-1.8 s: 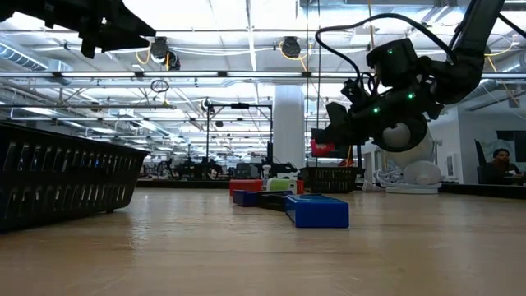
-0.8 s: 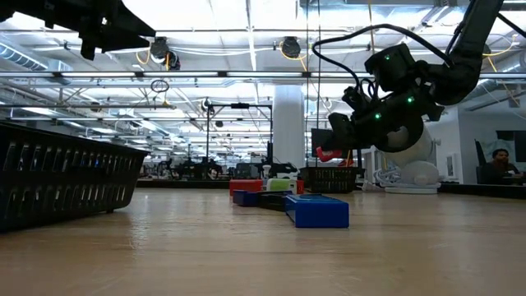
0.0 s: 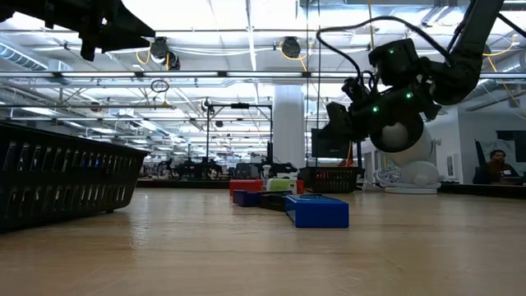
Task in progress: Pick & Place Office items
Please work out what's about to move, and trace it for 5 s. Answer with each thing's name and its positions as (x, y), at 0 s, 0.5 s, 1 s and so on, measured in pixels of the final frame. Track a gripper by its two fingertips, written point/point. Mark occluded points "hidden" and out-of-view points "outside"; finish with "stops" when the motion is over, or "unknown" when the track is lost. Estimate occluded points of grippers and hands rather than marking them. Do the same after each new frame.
green tape dispenser: (281, 188) (281, 188) (281, 188) (281, 188) (282, 188) (284, 188) (287, 188) (292, 188) (297, 187) stops
dark blue box: (261, 198) (261, 198) (261, 198) (261, 198) (262, 197) (265, 195) (270, 194) (276, 196) stops
robot's left gripper: (151, 41)/(156, 32) (156, 53)/(163, 40) (195, 91)/(201, 68) (254, 112)/(259, 96) (295, 159)/(304, 155) (287, 185)/(291, 181) (282, 189)/(287, 188) (281, 180)/(290, 185) (282, 172)/(294, 178) (276, 170)/(290, 178) (284, 162)/(299, 167)
robot's right gripper: (327, 135)/(336, 136) (316, 86)/(323, 88) (331, 30)/(329, 43) (327, 41)/(326, 52) (327, 43)/(326, 55) stops

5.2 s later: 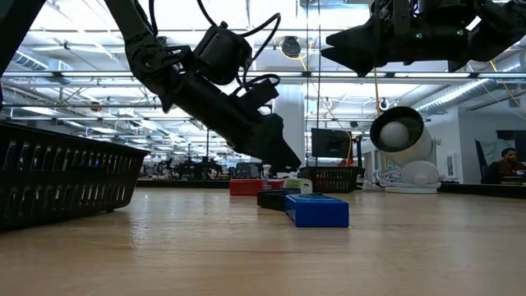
green tape dispenser: (298, 187) (297, 187) (298, 187) (298, 187) (297, 187) (296, 167) (298, 117) (300, 67) (300, 48) (300, 52) (302, 56)
robot's left gripper: (285, 159)/(301, 163) (290, 161)/(310, 160) (289, 167)/(311, 164) (289, 184)/(312, 183) (285, 193)/(305, 193) (292, 169)/(305, 169) (284, 93)/(293, 82) (302, 67)/(310, 42) (301, 69)/(310, 42) (300, 72)/(309, 44) (295, 57)/(304, 23)
robot's right gripper: (328, 44)/(326, 56) (327, 43)/(326, 55) (327, 43)/(326, 55) (327, 42)/(326, 54) (327, 43)/(326, 54) (327, 44)/(326, 56) (331, 67)/(325, 71) (313, 74)/(312, 60) (298, 52)/(297, 41) (297, 54)/(296, 46) (297, 54)/(296, 50)

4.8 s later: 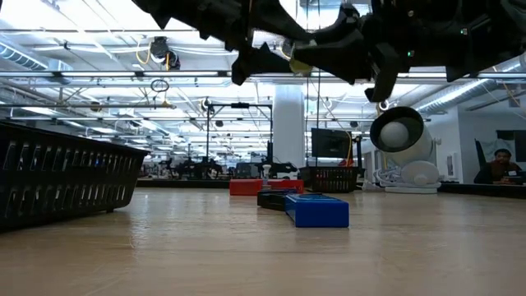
green tape dispenser: (301, 54) (305, 59) (316, 69) (325, 100) (329, 141) hidden hidden hidden hidden hidden hidden
robot's left gripper: (299, 68)/(309, 39) (275, 56)/(282, 32) (245, 85)/(251, 73) (172, 66)/(177, 52) (161, 75)/(170, 62) (162, 77)/(171, 63) (162, 78)/(171, 62) (167, 95)/(178, 77) (197, 127)/(210, 116) (235, 164)/(249, 160) (248, 183)/(254, 186)
robot's right gripper: (297, 54)/(296, 48) (299, 52)/(298, 52) (310, 54)/(308, 60) (322, 95)/(324, 99) (329, 137)/(334, 139) (329, 138)/(336, 140) (324, 127)/(331, 130) (321, 78)/(324, 84) (325, 63)/(328, 71) (325, 64)/(327, 72) (325, 70)/(328, 78)

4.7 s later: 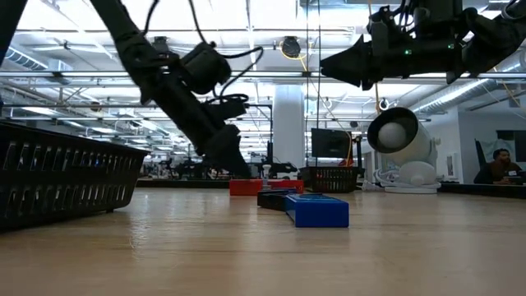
red box: (247, 187) (248, 188) (250, 188) (251, 188) (251, 188) (246, 187) (254, 144) (255, 113) (274, 94) (279, 88) (279, 88)
robot's left gripper: (242, 174)/(251, 177) (246, 195)/(252, 198) (245, 196)/(254, 196) (241, 198)/(251, 199) (240, 198)/(249, 201) (244, 199)/(249, 201) (250, 147)/(254, 149) (251, 112)/(257, 120) (269, 99)/(275, 102) (277, 94)/(282, 91) (277, 94)/(283, 90)
robot's right gripper: (325, 66)/(327, 73) (325, 73)/(328, 80) (325, 71)/(327, 78) (325, 70)/(327, 77) (325, 70)/(327, 77) (325, 70)/(327, 77) (325, 70)/(327, 77) (326, 77)/(328, 84) (311, 79)/(309, 87) (291, 76)/(289, 85) (290, 81)/(289, 86)

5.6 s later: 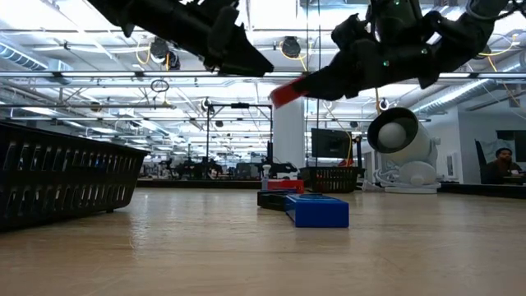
red box: (290, 92) (316, 123) (316, 141) (320, 162) (322, 172) (323, 177) stops
robot's left gripper: (265, 74)/(273, 69) (265, 76)/(273, 70) (267, 70)/(276, 63) (267, 70)/(276, 64) (267, 71)/(276, 64) (267, 72)/(275, 66) (256, 78)/(269, 73) stops
robot's right gripper: (300, 84)/(299, 90) (320, 115)/(330, 117) (321, 134)/(332, 134) (327, 157)/(337, 154) (320, 156)/(337, 151) (304, 113)/(319, 113) (301, 76)/(299, 92) (311, 95)/(309, 109) (300, 150)/(316, 148) (290, 171)/(307, 169) (288, 176)/(302, 180)

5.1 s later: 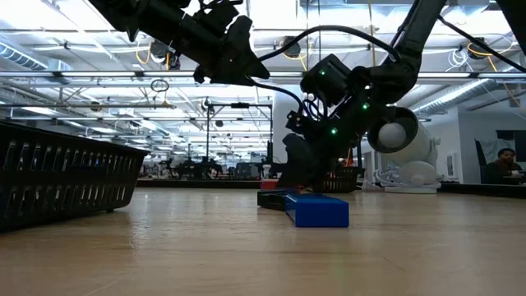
red box: (281, 187) (281, 165) (301, 151) (321, 138) (331, 141) (332, 142) (325, 155) (324, 160) (330, 172) stops
robot's left gripper: (256, 82)/(269, 75) (255, 83)/(269, 76) (254, 85)/(268, 77) (253, 87)/(267, 80) (253, 87)/(267, 80) (254, 85)/(268, 78) (253, 85)/(268, 78) (253, 87)/(267, 79) (255, 87)/(269, 79) (252, 92)/(266, 84) (252, 92)/(266, 84)
robot's right gripper: (289, 177)/(301, 180) (292, 159)/(300, 161) (315, 126)/(320, 129) (330, 127)/(336, 130) (337, 136)/(347, 138) (338, 138)/(349, 140) (332, 151)/(343, 152) (331, 155)/(342, 155) (329, 155)/(342, 154) (306, 134)/(316, 135) (304, 133)/(306, 139)

